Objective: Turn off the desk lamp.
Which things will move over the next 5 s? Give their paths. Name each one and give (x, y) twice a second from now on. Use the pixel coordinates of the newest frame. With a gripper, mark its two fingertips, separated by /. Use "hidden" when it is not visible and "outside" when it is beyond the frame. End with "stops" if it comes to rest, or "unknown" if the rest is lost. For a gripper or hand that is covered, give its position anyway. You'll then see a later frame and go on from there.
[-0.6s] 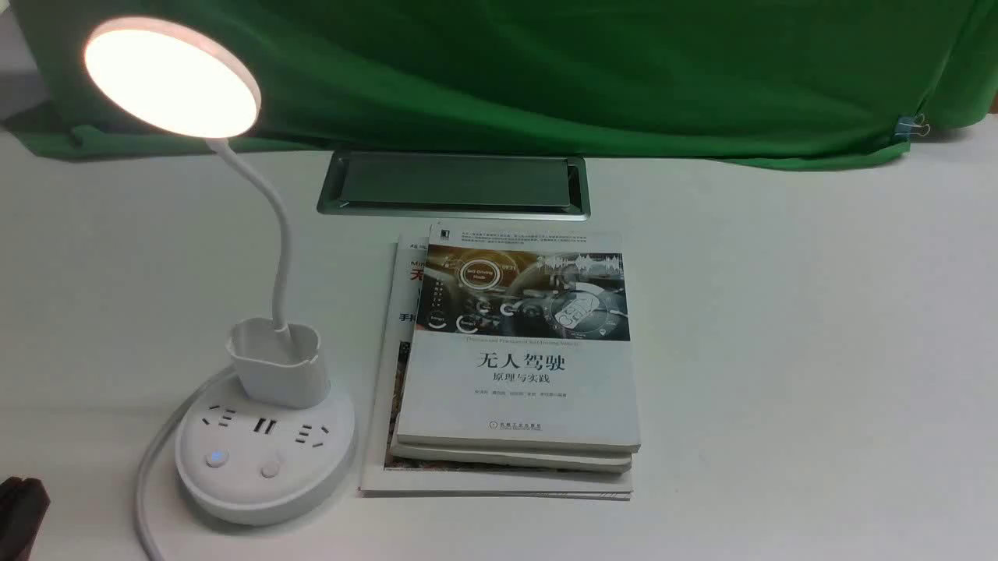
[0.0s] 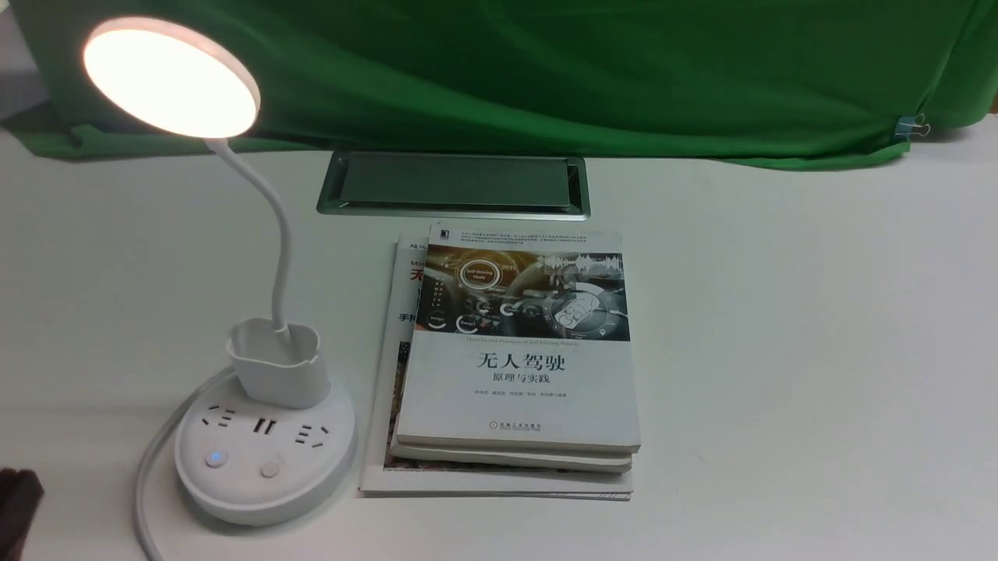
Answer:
robot's left gripper: (6, 482)/(10, 482) outside outside (85, 343)/(88, 343) (217, 454)/(220, 455) (268, 453)/(270, 454) (288, 462)/(290, 463) (244, 399)/(247, 400) (47, 350)/(50, 350) outside outside

